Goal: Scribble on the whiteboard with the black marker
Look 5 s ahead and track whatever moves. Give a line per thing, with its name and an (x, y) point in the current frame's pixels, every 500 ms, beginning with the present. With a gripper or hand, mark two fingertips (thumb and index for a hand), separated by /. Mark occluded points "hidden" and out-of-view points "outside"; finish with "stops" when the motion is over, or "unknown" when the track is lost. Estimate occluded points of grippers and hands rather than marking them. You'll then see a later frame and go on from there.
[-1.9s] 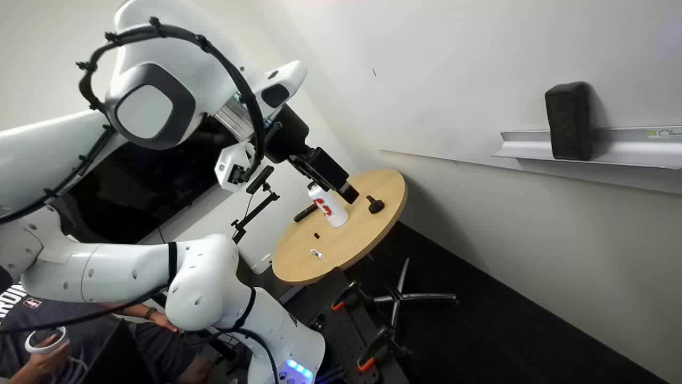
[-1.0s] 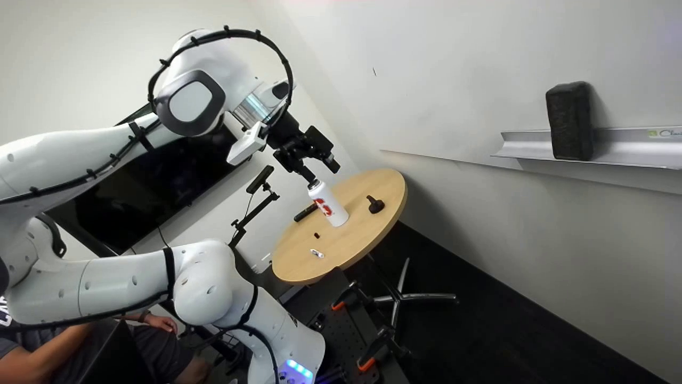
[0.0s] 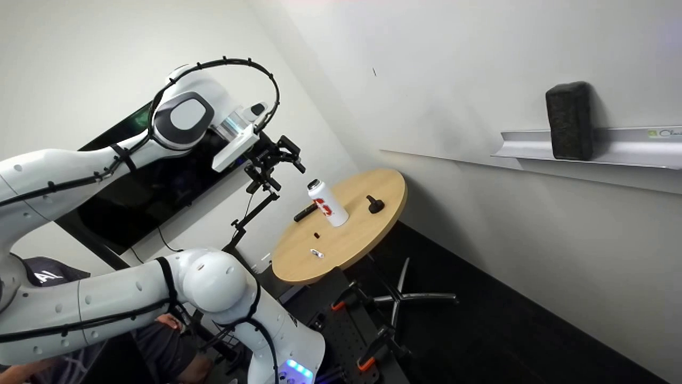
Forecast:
white VR controller: hidden hidden (91, 312) (53, 320) (36, 329) (44, 337) (48, 342) (47, 346) (47, 350) (49, 352) (42, 350)
human hand on the left: outside (101, 315)/(115, 318) (94, 310)/(107, 315) (55, 320)/(69, 322) (39, 328)/(54, 331) (46, 335)/(60, 339) (50, 340)/(64, 345) (49, 345)/(62, 350) (48, 349)/(62, 355) (50, 351)/(63, 357) (42, 349)/(54, 356)
gripper: (304, 172)/(282, 188) (306, 184)/(286, 203) (308, 192)/(292, 210) (306, 193)/(293, 210) (310, 204)/(296, 221) (314, 221)/(301, 237) (320, 234)/(306, 250) (320, 240)/(306, 255) (323, 243)/(309, 258) (326, 245)/(312, 260) (324, 250)/(318, 257)

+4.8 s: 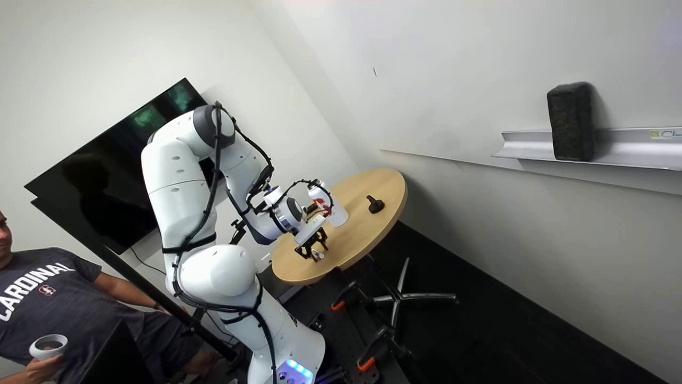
white marker with black tip: (317, 253) (319, 248) (322, 243) (323, 229) (323, 216) (324, 200) (330, 165) (332, 149) (337, 143) (353, 118) (366, 98)
white VR controller: (48, 352) (33, 347) (18, 342) (26, 338) (35, 334) (43, 330) (68, 317) (103, 308) (89, 315) (106, 312) (119, 309)
human hand on the left: (49, 351)/(63, 357) (31, 346)/(42, 355) (13, 341)/(20, 352) (22, 337)/(31, 348) (31, 333)/(41, 345) (40, 328)/(52, 341) (67, 314)/(81, 327) (103, 304)/(115, 314) (89, 313)/(102, 321) (108, 309)/(122, 319) (122, 305)/(137, 315)
gripper: (326, 249)/(316, 260) (322, 251)/(320, 254) (327, 244)/(323, 247) (330, 220)/(327, 224) (323, 211)/(320, 215) (329, 199)/(326, 203) (332, 164)/(329, 168) (333, 154)/(330, 157) (334, 151)/(332, 154) (350, 119)/(348, 122) (366, 107)/(365, 110)

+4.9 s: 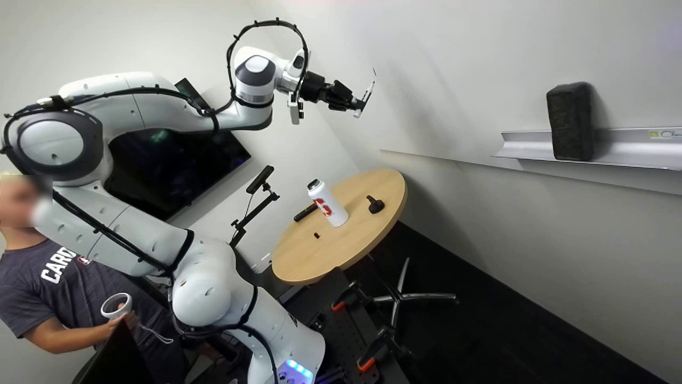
white marker with black tip: (364, 99) (371, 95) (378, 91) (386, 84) (384, 83) (382, 83) (380, 82) (380, 80) (386, 85) (391, 81) (393, 77)
white VR controller: (118, 310) (120, 304) (121, 298) (123, 294) (125, 289) (122, 287) (117, 286) (127, 293) (124, 298) (118, 301) (128, 303)
human hand on the left: (121, 306)/(136, 317) (122, 301)/(137, 311) (123, 296)/(137, 306) (125, 292)/(139, 301) (127, 287)/(141, 294) (125, 285)/(139, 292) (121, 285)/(135, 291) (130, 292)/(143, 299) (126, 297)/(140, 305) (121, 300)/(134, 308) (130, 301)/(140, 310)
gripper: (364, 106)/(363, 109) (366, 107)/(364, 110) (377, 100)/(375, 102) (386, 91)/(384, 93) (385, 89)/(383, 92) (380, 95)/(378, 97) (380, 90)/(378, 92) (380, 84)/(378, 86) (389, 99)/(386, 101) (392, 87)/(389, 90) (395, 84)/(393, 86)

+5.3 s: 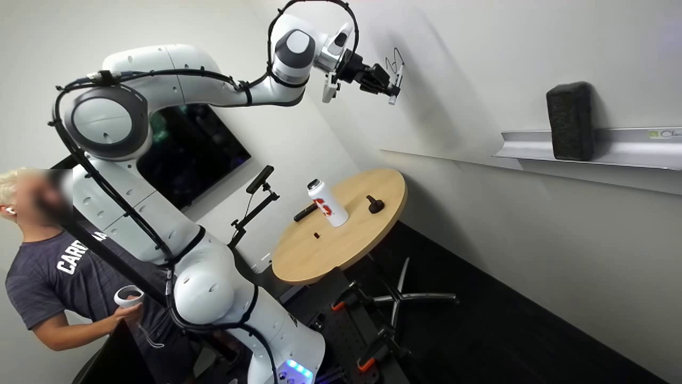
white marker with black tip: (396, 85) (390, 83) (379, 82) (379, 88) (380, 86) (379, 81) (380, 78) (382, 81) (383, 83) (377, 98) (370, 114)
white VR controller: (129, 301) (118, 283) (129, 284) (133, 283) (141, 277) (145, 271) (145, 270) (140, 277) (136, 285) (117, 298) (96, 313)
human hand on the left: (131, 299)/(143, 306) (122, 283)/(135, 287) (130, 285)/(142, 291) (133, 284)/(145, 290) (140, 277)/(152, 282) (145, 272)/(158, 275) (146, 271)/(159, 272) (140, 278)/(154, 282) (135, 286)/(148, 292) (117, 297)/(129, 305) (97, 309)/(109, 319)
gripper: (399, 93)/(396, 95) (392, 90)/(389, 92) (377, 82)/(375, 85) (382, 96)/(379, 100) (381, 92)/(379, 95) (381, 85)/(379, 89) (378, 84)/(376, 88) (380, 92)/(377, 96) (385, 92)/(383, 96) (386, 87)/(384, 91) (372, 120)/(369, 123)

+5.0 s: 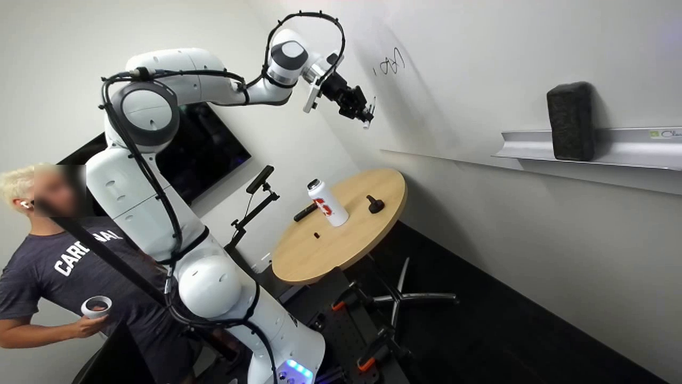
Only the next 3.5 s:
white marker with black tip: (370, 114) (359, 141) (353, 160) (350, 174) (343, 201) (342, 220) (345, 226) (347, 231)
white VR controller: (96, 313) (89, 299) (92, 295) (101, 304) (102, 310) (110, 313) (108, 310) (107, 308)
human hand on the left: (97, 309)/(109, 319) (90, 297)/(104, 304) (92, 294)/(105, 301) (101, 303)/(111, 312) (102, 307)/(111, 317) (110, 310)/(119, 321) (108, 307)/(117, 318) (107, 305)/(115, 316)
gripper: (372, 120)/(369, 123) (358, 161)/(356, 163) (354, 164)/(351, 165) (352, 182)/(349, 184) (343, 208)/(339, 208) (342, 227)/(339, 228) (345, 234)/(342, 234) (349, 232)/(340, 232)

